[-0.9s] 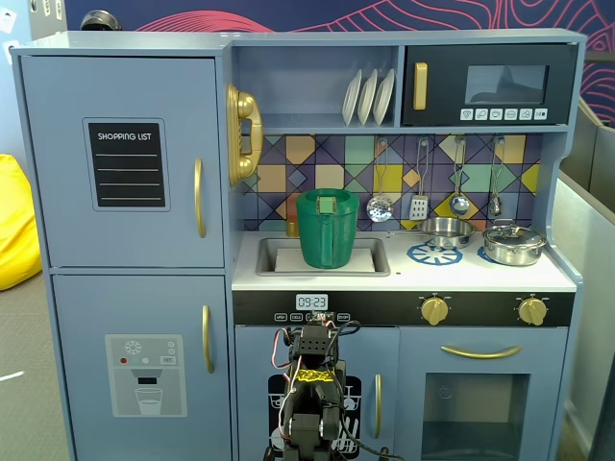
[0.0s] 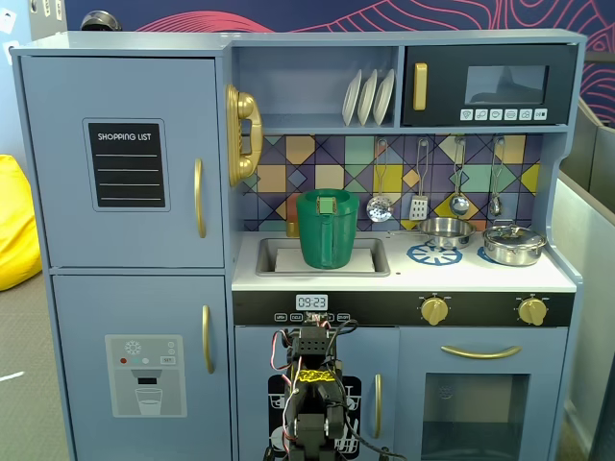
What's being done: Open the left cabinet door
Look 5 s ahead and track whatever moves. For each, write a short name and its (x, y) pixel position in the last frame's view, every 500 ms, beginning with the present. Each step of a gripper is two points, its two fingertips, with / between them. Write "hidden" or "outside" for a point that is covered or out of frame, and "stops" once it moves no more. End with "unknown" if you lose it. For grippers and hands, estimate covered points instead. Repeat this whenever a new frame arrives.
blue cabinet door with shopping list: (127, 163) (127, 163) (127, 163) (127, 163) (126, 164) (124, 166) (122, 169) (121, 170) (106, 178) (67, 190) (67, 190)
gripper: (324, 410)/(323, 410) (288, 324)/(287, 324) (242, 234)/(238, 236) (207, 203)/(198, 208) (204, 198)/(195, 202) (161, 214)/(154, 219) (197, 200)/(190, 204) (236, 198)/(232, 199) (180, 211)/(178, 212) (188, 223)/(186, 224) (321, 324)/(320, 324)

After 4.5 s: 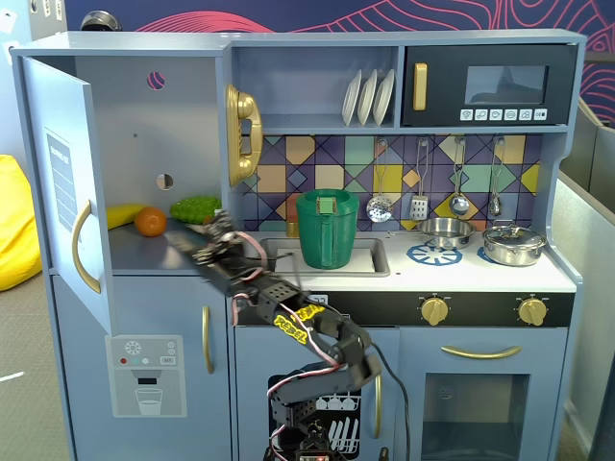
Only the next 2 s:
gripper: (188, 223)/(186, 224) (321, 324)/(320, 324) (325, 391)/(325, 391) (324, 411)/(323, 411) (324, 412)/(323, 412)

